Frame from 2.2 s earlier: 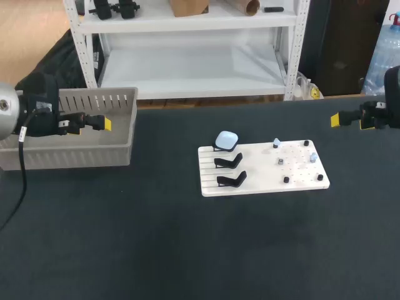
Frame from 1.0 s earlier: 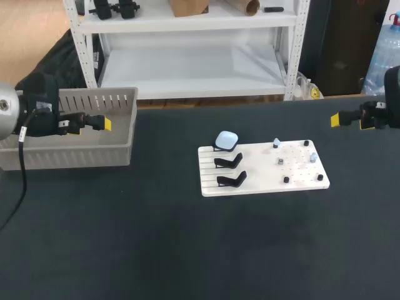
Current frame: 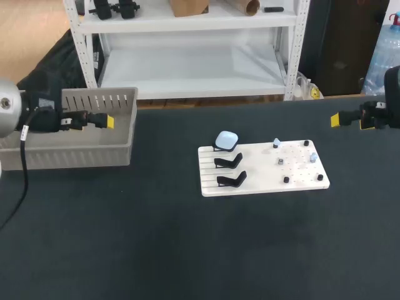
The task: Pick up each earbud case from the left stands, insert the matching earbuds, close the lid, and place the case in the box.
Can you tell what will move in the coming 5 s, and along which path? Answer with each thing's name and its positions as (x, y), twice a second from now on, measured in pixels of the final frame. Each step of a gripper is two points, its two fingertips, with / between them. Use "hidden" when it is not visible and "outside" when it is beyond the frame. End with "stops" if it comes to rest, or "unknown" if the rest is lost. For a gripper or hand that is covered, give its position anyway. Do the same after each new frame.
robot's left gripper: (83, 126)/(111, 124) (104, 103)/(128, 114) (141, 96)/(154, 119) (175, 113)/(179, 137) (201, 121)/(204, 145) (204, 128)/(204, 152) (208, 135)/(208, 149) (213, 136)/(214, 147) (218, 136)/(218, 147) (221, 136)/(222, 146) (225, 138)/(225, 147)

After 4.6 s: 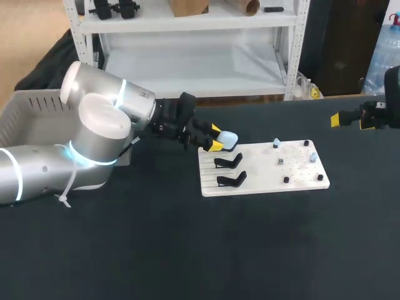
light blue earbud case: (226, 141) (227, 141) (226, 139) (223, 131) (219, 123) (223, 122) (226, 123) (226, 124) (231, 125) (237, 127) (237, 132)
robot's left gripper: (222, 136)/(222, 146) (225, 138)/(226, 147) (226, 139)/(227, 147) (226, 139)/(226, 145) (221, 126)/(221, 132) (225, 121)/(224, 127) (230, 125)/(230, 132) (229, 125)/(229, 132) (230, 125)/(231, 132) (242, 127)/(242, 134) (241, 131)/(241, 138)
robot's right gripper: (334, 123)/(361, 125) (334, 123)/(361, 125) (334, 123)/(361, 125) (334, 123)/(361, 125) (334, 123)/(361, 125) (334, 123)/(361, 125) (334, 123)/(361, 125) (334, 123)/(361, 125) (334, 125)/(361, 127) (328, 132)/(355, 129) (306, 149)/(332, 140)

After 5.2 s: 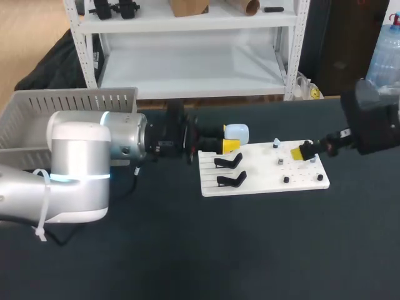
light blue earbud case: (236, 135) (233, 138) (231, 140) stops
robot's left gripper: (240, 135)/(240, 142) (236, 140)/(236, 147) stops
robot's right gripper: (296, 155)/(321, 144) (269, 160)/(296, 149) (252, 162)/(279, 151) (238, 154)/(265, 145) (232, 150)/(259, 144) (234, 149)/(261, 143) (234, 146)/(261, 141) (233, 136)/(260, 131) (242, 141)/(269, 133) (235, 147)/(262, 140) (234, 146)/(262, 140)

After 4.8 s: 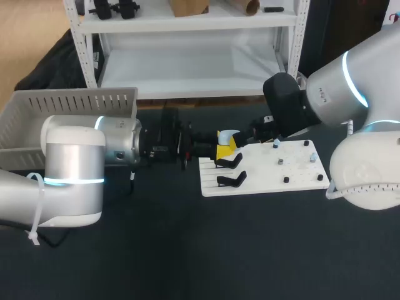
robot's right gripper: (233, 146)/(260, 140) (235, 145)/(262, 139) (234, 139)/(262, 133) (251, 126)/(279, 117) (292, 139)/(323, 126) (303, 146)/(336, 130) (302, 154)/(333, 141) (310, 156)/(326, 149) (309, 158)/(322, 153) (311, 160)/(322, 155) (312, 160)/(322, 156)

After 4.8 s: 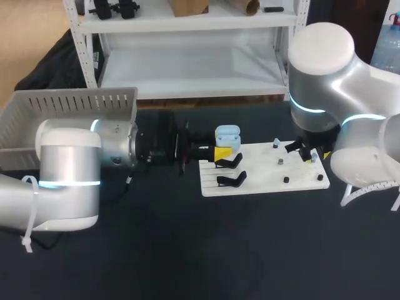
light blue earbud: (314, 157) (315, 156) (316, 155) (306, 156) (278, 161) (254, 156) (246, 144) (238, 133) (239, 136) (239, 134) (236, 134)
robot's right gripper: (311, 160)/(322, 156) (314, 159)/(320, 157) (312, 156)/(318, 154) (312, 158)/(319, 155) (276, 164)/(284, 162) (255, 163)/(263, 161) (241, 143)/(249, 142) (240, 135)/(248, 135) stops

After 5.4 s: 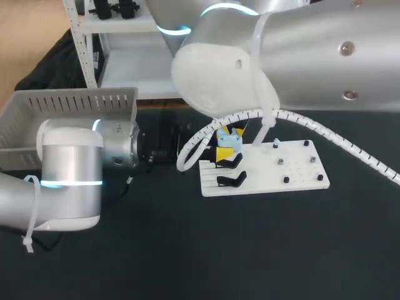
robot's right gripper: (235, 132)/(242, 134) (235, 132)/(242, 134) (235, 131)/(241, 134) (231, 134)/(237, 136) (232, 134)/(238, 137) (233, 135)/(239, 138) (233, 136)/(239, 139) (232, 126)/(244, 131) (265, 115)/(283, 118) (277, 117)/(296, 122) (275, 132)/(293, 135)

